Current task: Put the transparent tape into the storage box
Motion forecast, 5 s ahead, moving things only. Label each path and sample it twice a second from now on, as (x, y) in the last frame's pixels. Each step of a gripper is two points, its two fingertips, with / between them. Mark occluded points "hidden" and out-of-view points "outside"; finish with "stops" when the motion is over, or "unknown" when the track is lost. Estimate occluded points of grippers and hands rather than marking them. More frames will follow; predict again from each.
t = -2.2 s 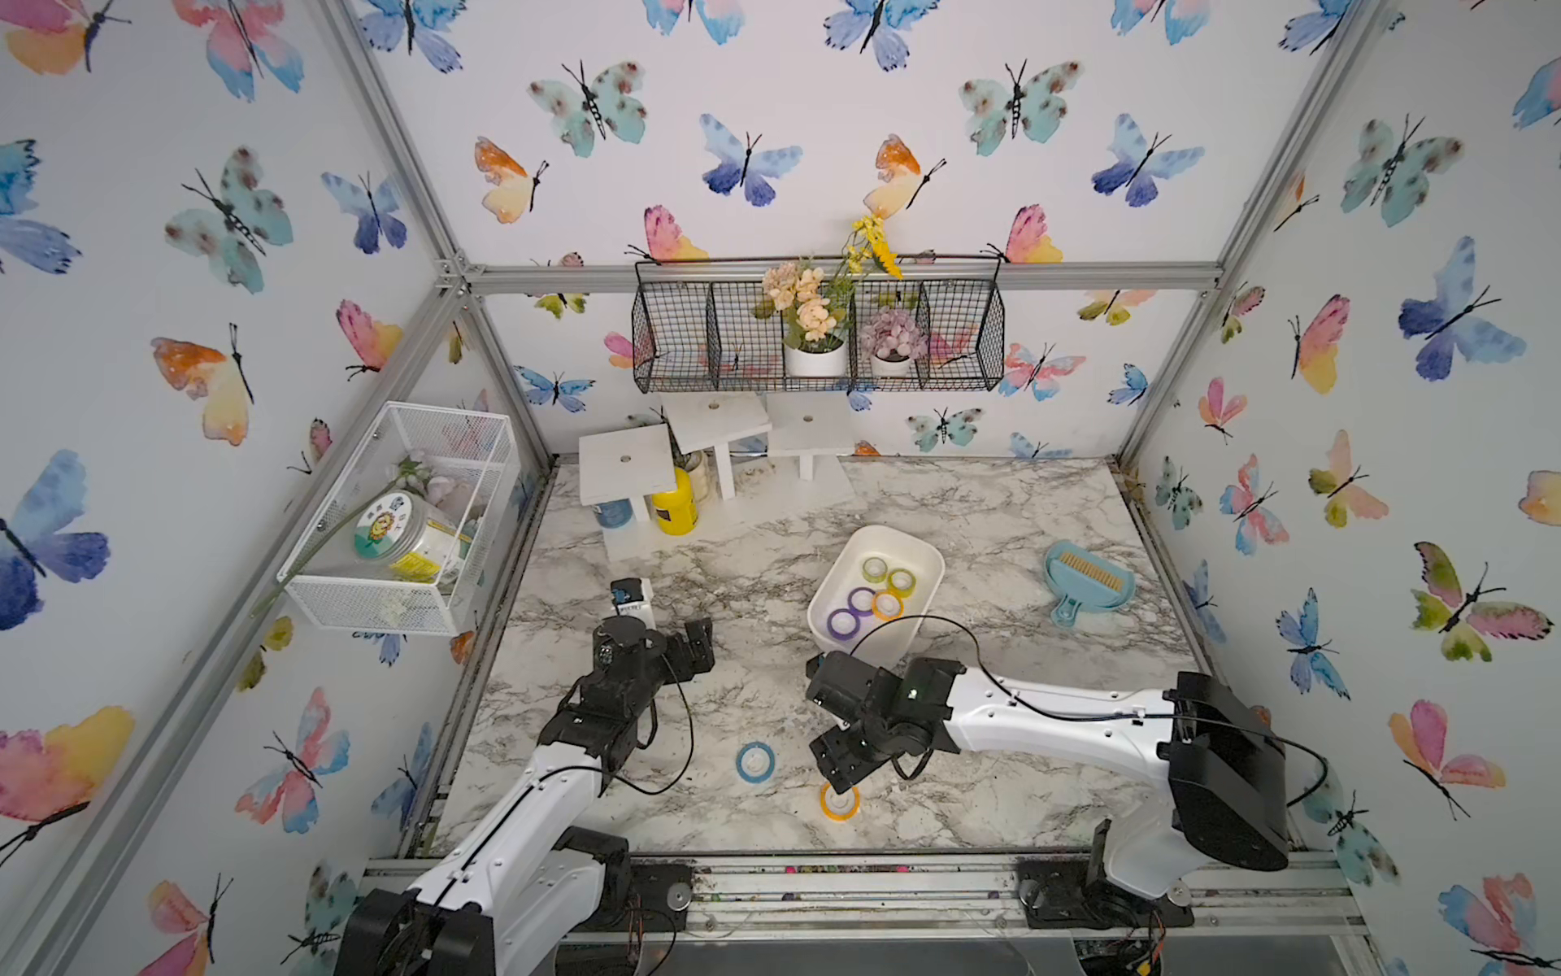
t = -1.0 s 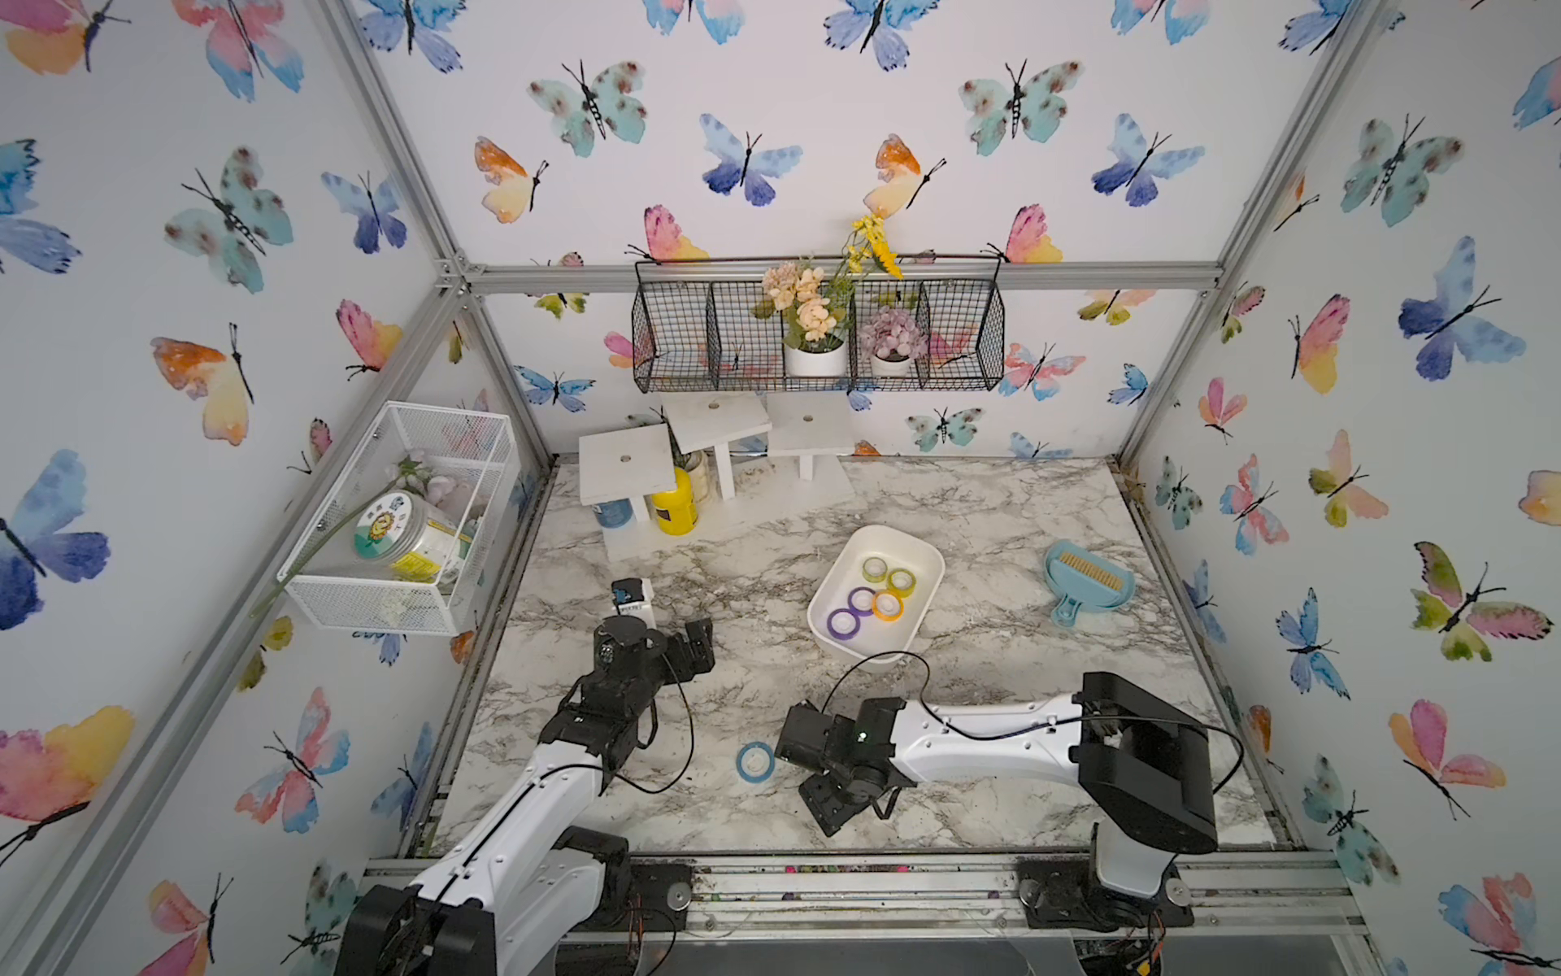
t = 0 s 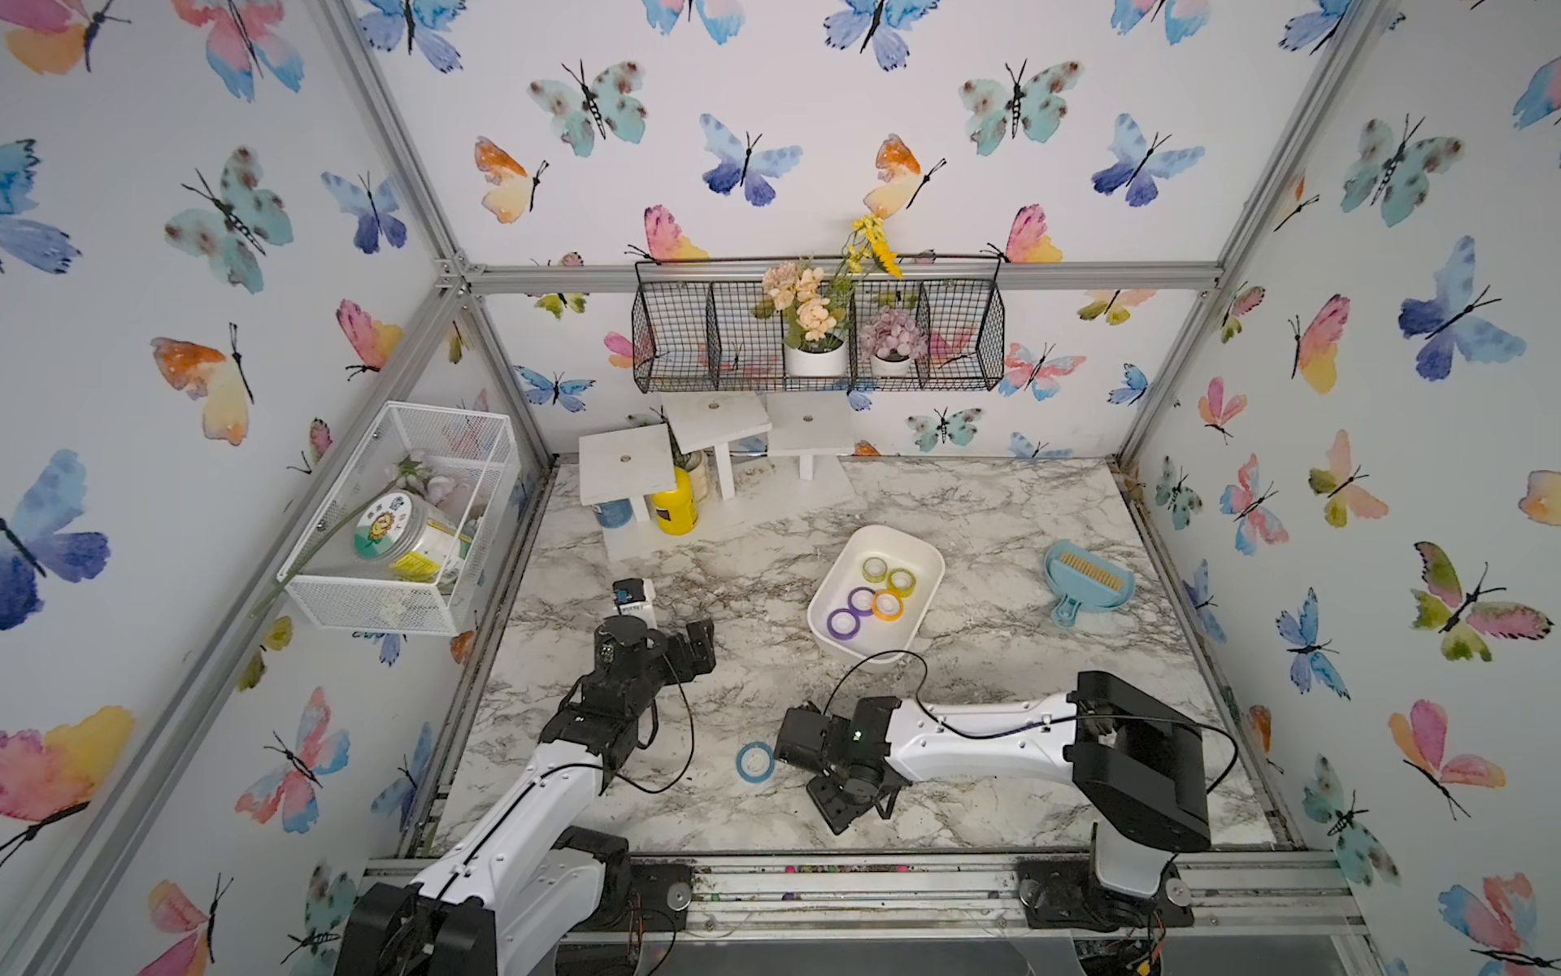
left gripper: (710, 622)/(646, 620) (710, 622)/(646, 620) (712, 625)/(649, 620) (713, 625)/(649, 620) (717, 624)/(651, 619) (727, 620)/(661, 615) (780, 686)/(727, 669) (805, 754)/(758, 727) (789, 764)/(742, 741) stops
right gripper: (827, 800)/(837, 786) (842, 710)/(851, 695) (870, 633)/(877, 618) (865, 629)/(873, 611) (861, 627)/(877, 597) (863, 593)/(895, 554) (929, 625)/(988, 615) (949, 610)/(1012, 610) stops

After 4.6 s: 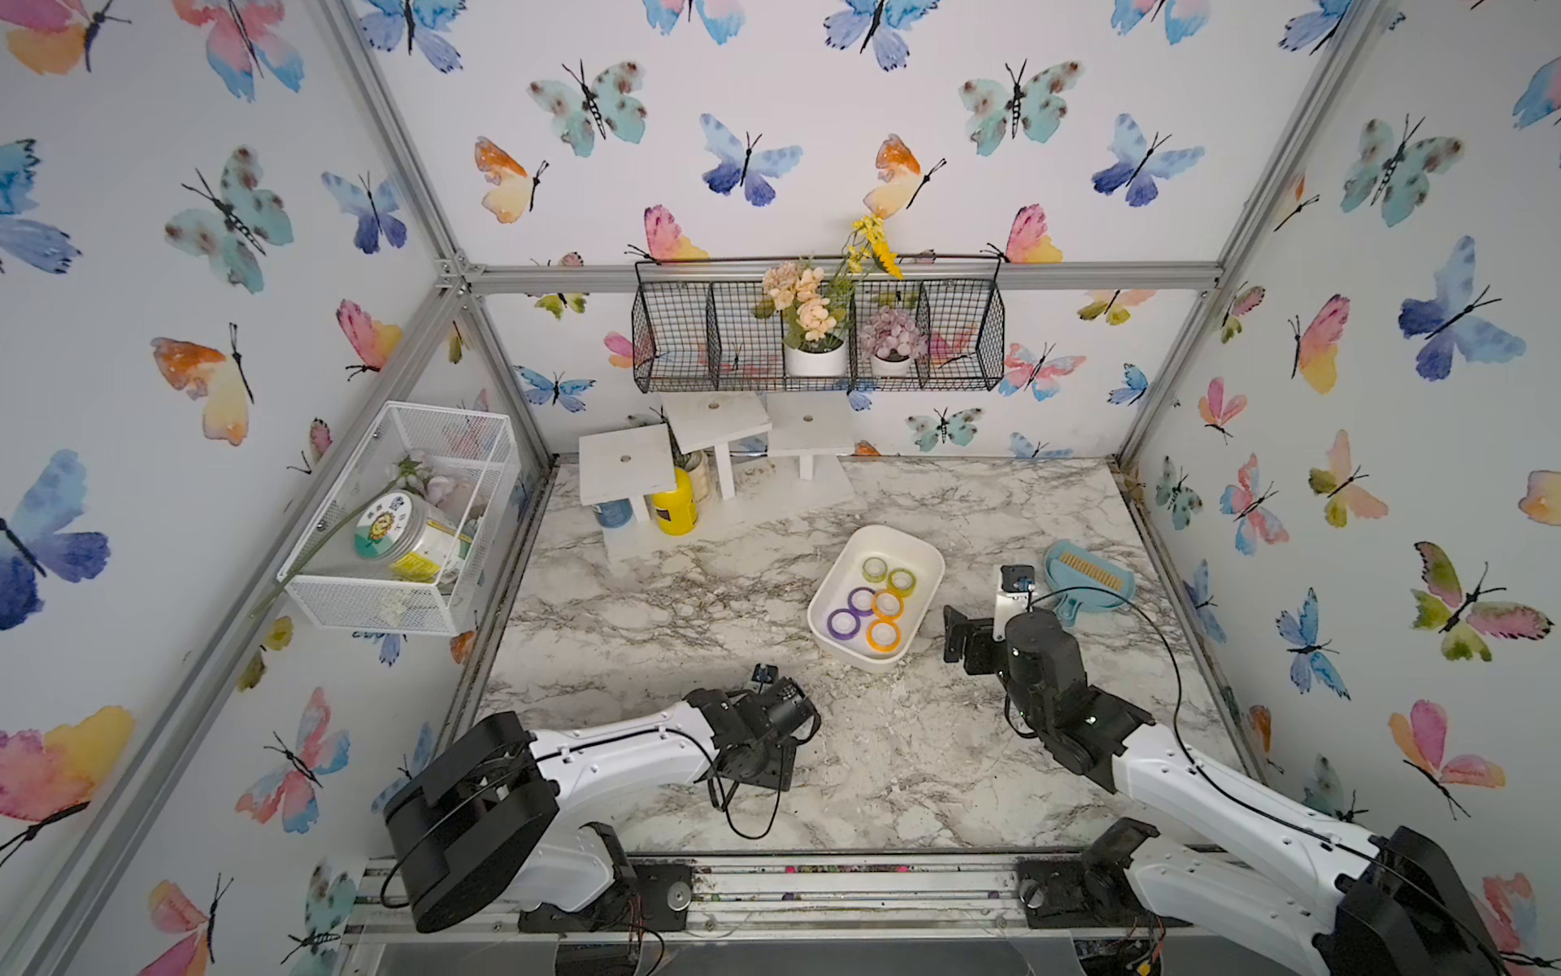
left gripper: (785, 766)/(744, 744) (780, 761)/(751, 747) (776, 758)/(759, 749) (784, 748)/(767, 738) (817, 698)/(799, 688) (857, 635)/(839, 625) (870, 619)/(851, 608) (878, 627)/(851, 610) (807, 624)/(763, 614) (736, 621)/(675, 618) (681, 616)/(610, 620)
right gripper: (946, 610)/(1010, 610) (946, 610)/(1010, 610) (946, 610)/(1010, 610) (946, 610)/(1010, 610) (950, 608)/(1014, 610) (965, 600)/(1031, 608) (971, 600)/(1037, 608) (971, 600)/(1037, 608) (969, 602)/(1036, 608) (967, 604)/(1035, 608) (982, 610)/(1051, 612)

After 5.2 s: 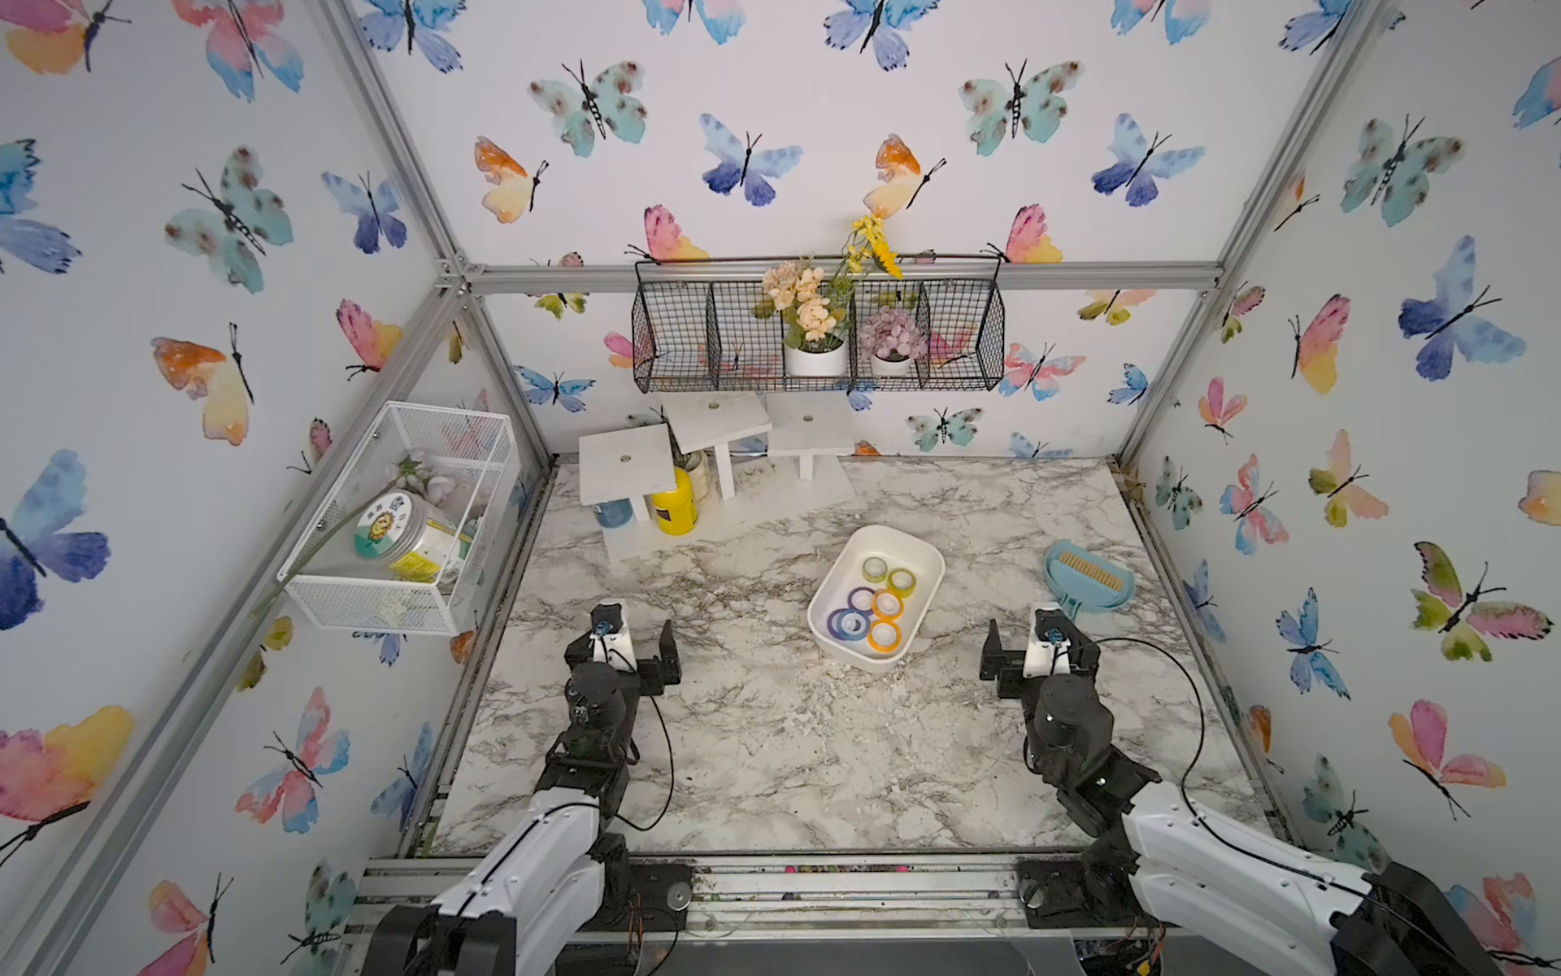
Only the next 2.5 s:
right gripper: (993, 617)/(1064, 620) (1002, 610)/(1078, 612) (1015, 603)/(1087, 607) (1029, 587)/(1098, 592) stops

